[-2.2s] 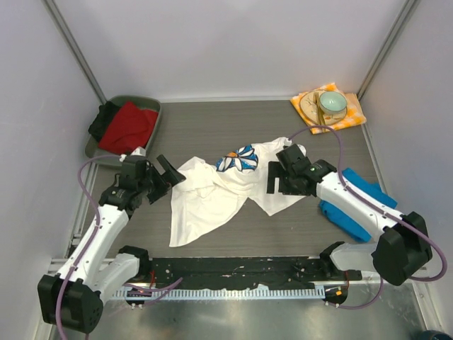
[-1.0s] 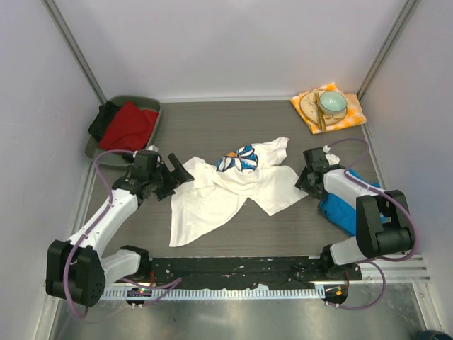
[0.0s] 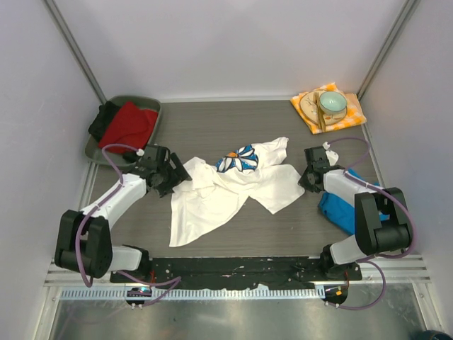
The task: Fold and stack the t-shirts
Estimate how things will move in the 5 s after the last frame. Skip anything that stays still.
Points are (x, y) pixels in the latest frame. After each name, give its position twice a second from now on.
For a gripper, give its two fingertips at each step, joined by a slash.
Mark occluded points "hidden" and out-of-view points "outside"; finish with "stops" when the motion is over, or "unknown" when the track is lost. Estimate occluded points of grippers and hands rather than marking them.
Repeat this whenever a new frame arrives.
white t-shirt with daisy print: (232, 186) (232, 186) (232, 186) (232, 186) (228, 187) (225, 188) (225, 188) (225, 188) (225, 188) (225, 188) (220, 186)
robot's left gripper: (174, 190)/(191, 178) (199, 190)/(216, 180) (209, 188)/(220, 183) (193, 177)/(194, 177) (160, 166)/(160, 166) (145, 191)/(165, 174) (152, 216)/(169, 200) (143, 210)/(158, 193) (145, 211)/(154, 198) (147, 205)/(149, 202) (146, 194)/(146, 194)
robot's right gripper: (304, 186)/(304, 186) (302, 185)/(302, 185) (301, 185)/(301, 186) (301, 186)/(301, 186) (302, 187)/(302, 187) (302, 188)/(302, 188) (300, 188)/(300, 189) (296, 189)/(296, 189) stops

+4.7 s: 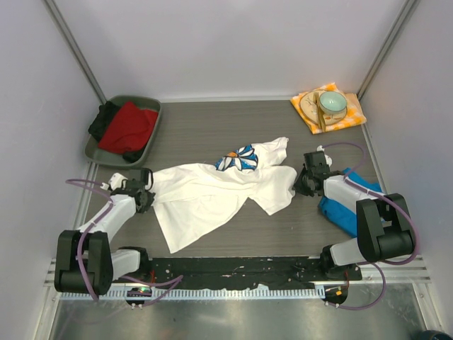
white t-shirt with daisy print: (224, 188) (215, 183) (221, 163) (232, 157) (235, 185) (238, 212) (239, 221) (237, 191) stops
robot's left gripper: (147, 203)/(147, 203) (139, 165)/(139, 165) (125, 118)/(125, 118) (75, 108)/(75, 108) (80, 112)/(80, 112) (161, 137)/(161, 137) (171, 146)/(171, 145) (167, 116)/(167, 115) (146, 126)/(155, 107) (168, 151)/(181, 133) (169, 192)/(186, 176)
robot's right gripper: (294, 189)/(295, 189) (298, 161)/(298, 161) (311, 84)/(311, 84) (424, 107)/(424, 106) outside (295, 103)/(295, 103) (283, 111)/(283, 111) (279, 85)/(279, 85) (268, 97)/(286, 105) (259, 120)/(280, 126) (258, 158)/(278, 165)

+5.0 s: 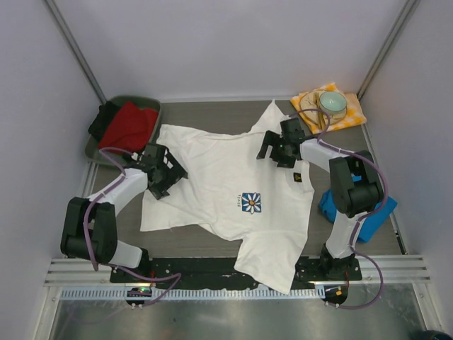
robot's left gripper: (168, 193)/(186, 177) (158, 211)/(177, 196) (153, 212)/(173, 197) (155, 199)/(173, 181) stops
robot's right gripper: (258, 158)/(277, 165) (258, 156)/(277, 163) (268, 155)/(289, 161) (263, 115)/(284, 122) (268, 126)/(280, 131) (272, 126)/(281, 131) (273, 129)/(278, 132) (275, 130)/(275, 130) (264, 112)/(265, 112) (231, 106)/(243, 116) (254, 87)/(271, 94)

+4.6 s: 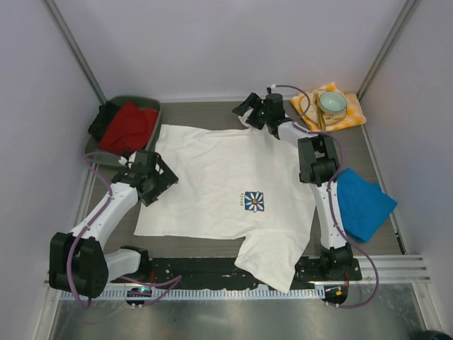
white t-shirt with daisy print: (235, 192) (235, 192) (235, 192) (235, 192) (235, 186) (235, 174) (234, 162) (234, 157) stops
robot's left gripper: (157, 197)/(175, 181) (156, 196)/(175, 180) (169, 162)/(189, 149) (171, 167)/(192, 158) (174, 163)/(194, 156) (173, 153)/(193, 145) (172, 146)/(190, 136) (174, 140)/(192, 129) (157, 120)/(178, 107) (167, 146)/(186, 135) (156, 146)/(174, 135)
robot's right gripper: (234, 111)/(247, 120) (261, 85)/(280, 91) (274, 142)/(295, 149) (269, 156)/(290, 161) (268, 149)/(289, 153) (264, 135)/(284, 138) (263, 128)/(283, 131) (269, 122)/(289, 126) (267, 95)/(290, 102) (260, 120)/(282, 126) (259, 125)/(282, 130)

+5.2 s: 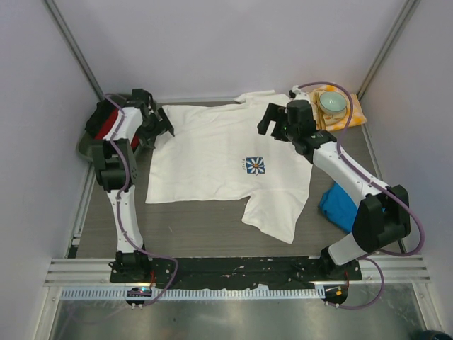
robot's left gripper: (155, 146)/(173, 135) (151, 134)/(168, 121) (151, 130)/(166, 116) (131, 146)/(151, 131) (138, 207)/(155, 192) (142, 211)/(157, 195) (142, 210)/(155, 194) (143, 206)/(153, 194) (146, 200)/(154, 191) (156, 192)/(157, 190) (155, 199)/(155, 199)
robot's right gripper: (259, 126)/(281, 131) (256, 129)/(278, 134) (252, 130)/(274, 134) (262, 151)/(285, 154) (274, 173)/(298, 178) (272, 177)/(296, 182) (270, 180)/(294, 183) (270, 180)/(294, 183) (269, 181)/(292, 184) (269, 183)/(292, 185) (273, 197)/(297, 201)

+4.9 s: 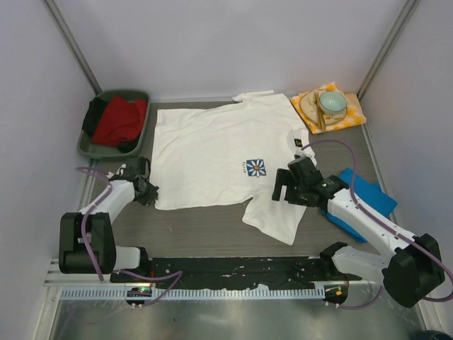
robot's left gripper: (155, 199)/(155, 199) (153, 200)/(153, 200) (155, 197)/(155, 197) (156, 196)/(156, 196) (156, 196)/(156, 196) (150, 196)/(150, 195) (145, 191)/(145, 191) (144, 190)/(144, 190) (145, 196)/(145, 196) (145, 199)/(146, 199) (147, 196)/(147, 195)
robot's right gripper: (273, 197)/(297, 201) (281, 219)/(304, 226) (284, 239)/(303, 247) (283, 242)/(293, 246) (284, 241)/(285, 241) (289, 216)/(290, 216) (296, 188)/(296, 188) (304, 180)/(305, 180) (316, 189)/(316, 189) (316, 189)/(316, 189) (299, 175)/(299, 175)

